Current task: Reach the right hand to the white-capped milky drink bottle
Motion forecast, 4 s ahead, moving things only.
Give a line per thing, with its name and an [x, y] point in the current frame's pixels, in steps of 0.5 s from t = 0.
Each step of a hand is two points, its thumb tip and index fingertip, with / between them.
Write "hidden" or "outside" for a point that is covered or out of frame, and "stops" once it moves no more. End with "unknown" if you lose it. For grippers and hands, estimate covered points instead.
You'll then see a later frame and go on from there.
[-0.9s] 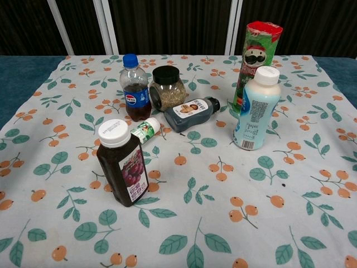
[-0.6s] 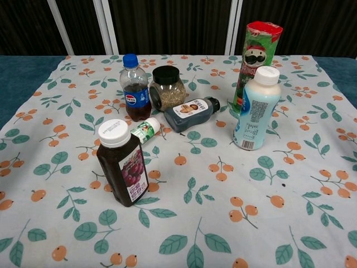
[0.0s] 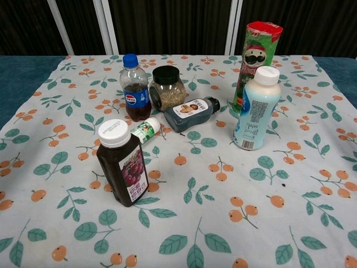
white-capped light blue milky drink bottle: [257, 109] [257, 109] [257, 109] [257, 109] [257, 109] [257, 109] [255, 111] [258, 103] [276, 29]
black five-fingered robot hand: outside outside outside [288, 119]/[281, 76] [275, 120]/[270, 78] [255, 121]/[255, 83] [241, 119]/[249, 89] [243, 111]/[252, 80] [259, 36]/[267, 12]

